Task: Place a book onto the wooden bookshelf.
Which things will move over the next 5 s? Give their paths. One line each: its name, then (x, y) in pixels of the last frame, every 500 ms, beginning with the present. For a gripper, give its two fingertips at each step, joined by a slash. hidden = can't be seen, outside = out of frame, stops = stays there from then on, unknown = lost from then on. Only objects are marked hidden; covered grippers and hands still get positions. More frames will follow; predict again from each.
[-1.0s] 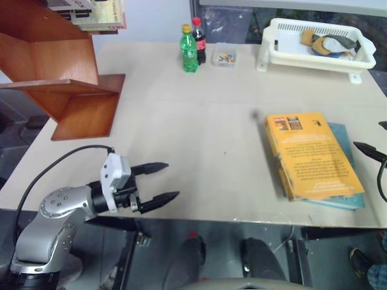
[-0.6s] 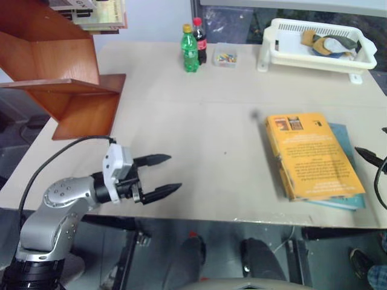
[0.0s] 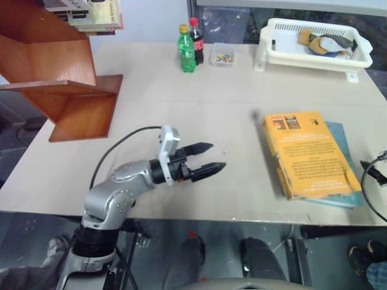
thick yellow book: (307, 154) (295, 151) (261, 152) (261, 152) (261, 152) (262, 152) (264, 152) (242, 137) (159, 79) (76, 22) (56, 45)
teal hardcover book: (317, 160) (304, 156) (273, 155) (274, 156) (274, 156) (274, 156) (274, 156) (274, 156) (274, 156) (274, 156) (270, 155)
left gripper: (213, 145)/(226, 164) (215, 151)/(227, 170) (205, 152)/(218, 168) (215, 155)/(226, 158) (223, 150)/(236, 144) (234, 153)/(247, 148) (237, 153)/(248, 148) (217, 137)/(227, 134) (140, 75)/(147, 81) (64, 13)/(68, 28) (54, 38)/(58, 50)
right gripper: (360, 161)/(380, 153) (334, 158)/(342, 152) (301, 153)/(304, 148) (304, 163)/(312, 156) (292, 190)/(316, 162) (282, 195)/(309, 165) (279, 193)/(307, 163) (272, 185)/(299, 155) (258, 168)/(279, 138) (243, 151)/(259, 121) (233, 141)/(249, 109)

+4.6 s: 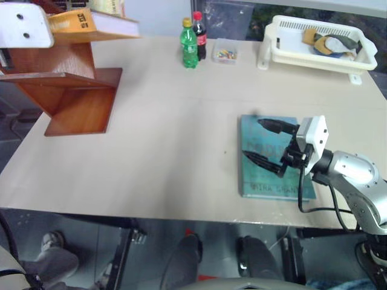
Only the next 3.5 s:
thick yellow book: (68, 29) (53, 49) (38, 68) (41, 69) (45, 70) (48, 70) (38, 64) (40, 66)
teal hardcover book: (274, 156) (268, 154) (263, 152) (264, 152) (266, 152) (267, 153) (265, 152) (269, 153)
left gripper: (60, 21)/(65, 34) (52, 42)/(56, 54) (44, 62)/(47, 74) (54, 65)/(59, 70) (68, 68)/(74, 66) (98, 74)/(104, 66) (98, 58)/(107, 63) (105, 65)/(118, 72)
right gripper: (242, 151)/(257, 121) (231, 139)/(247, 105) (220, 127)/(238, 90) (220, 124)/(237, 88) (221, 121)/(237, 85) (224, 119)/(240, 83) (231, 118)/(249, 82) (236, 129)/(253, 94)

